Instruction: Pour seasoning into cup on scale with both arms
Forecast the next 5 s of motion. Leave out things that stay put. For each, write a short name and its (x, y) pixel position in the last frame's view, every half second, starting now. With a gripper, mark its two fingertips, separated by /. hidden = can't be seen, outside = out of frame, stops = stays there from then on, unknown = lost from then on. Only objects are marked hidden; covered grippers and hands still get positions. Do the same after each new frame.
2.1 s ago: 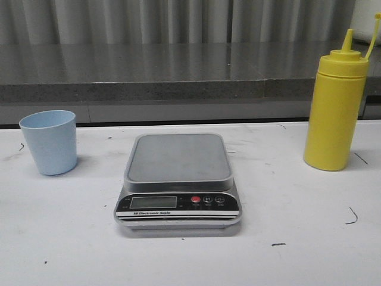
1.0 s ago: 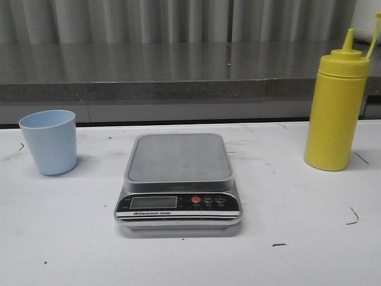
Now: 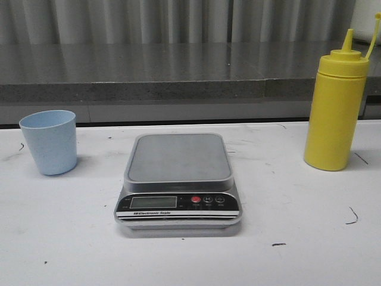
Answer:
light blue plastic cup: (51, 142) (51, 142) (51, 142) (51, 142) (51, 142) (50, 139) (60, 115) (128, 76) (173, 116) (170, 122) (170, 122)
robot's left gripper: outside outside outside outside/(8, 94) (9, 124)/(40, 124) (26, 135)/(40, 135) (28, 94)/(30, 94) (119, 67)/(121, 67) (156, 105)/(158, 105) (148, 107)/(165, 109) (109, 26)/(135, 26)

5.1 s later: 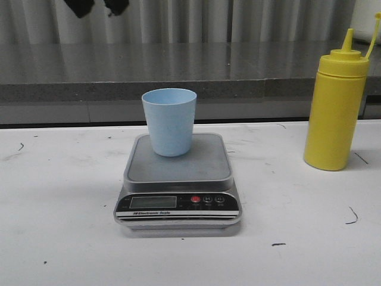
yellow squeeze bottle: (336, 108) (336, 108) (336, 108) (336, 108) (336, 108) (336, 108) (336, 108) (336, 107) (336, 107) (334, 95) (328, 55)
robot's left gripper: (87, 11)/(114, 11) outside outside stops
robot's right gripper: outside outside outside outside outside outside (341, 114)/outside (322, 118)/(367, 116) (304, 116)/(344, 115) (298, 119)/(328, 118) (302, 76)/(333, 66)

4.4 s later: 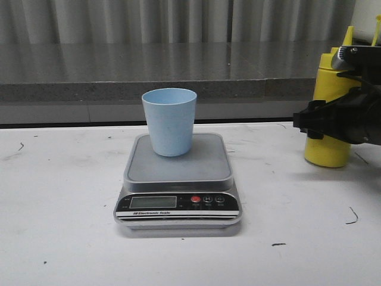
yellow squeeze bottle: (336, 104) (329, 64) (323, 24) (278, 18) (268, 33) (270, 39) (272, 37) (279, 35) (315, 47) (352, 59) (368, 73)
robot's right gripper: (300, 118)/(331, 118) (297, 90)/(328, 82) (289, 43)/(315, 22) (269, 38)/(282, 5) (271, 60)/(268, 26) (280, 46)/(262, 17) (281, 45)/(263, 16) (278, 57)/(275, 23) (302, 70)/(327, 45) (336, 79)/(369, 66) (321, 93)/(350, 86)

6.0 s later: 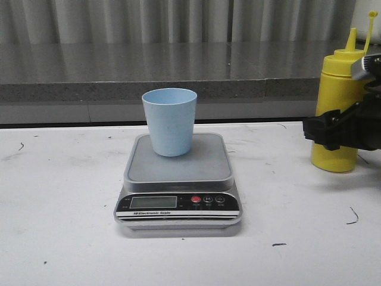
robot's right gripper: (304, 124)/(331, 118) (308, 127)/(340, 120) (346, 140)/outside outside outside outside stops

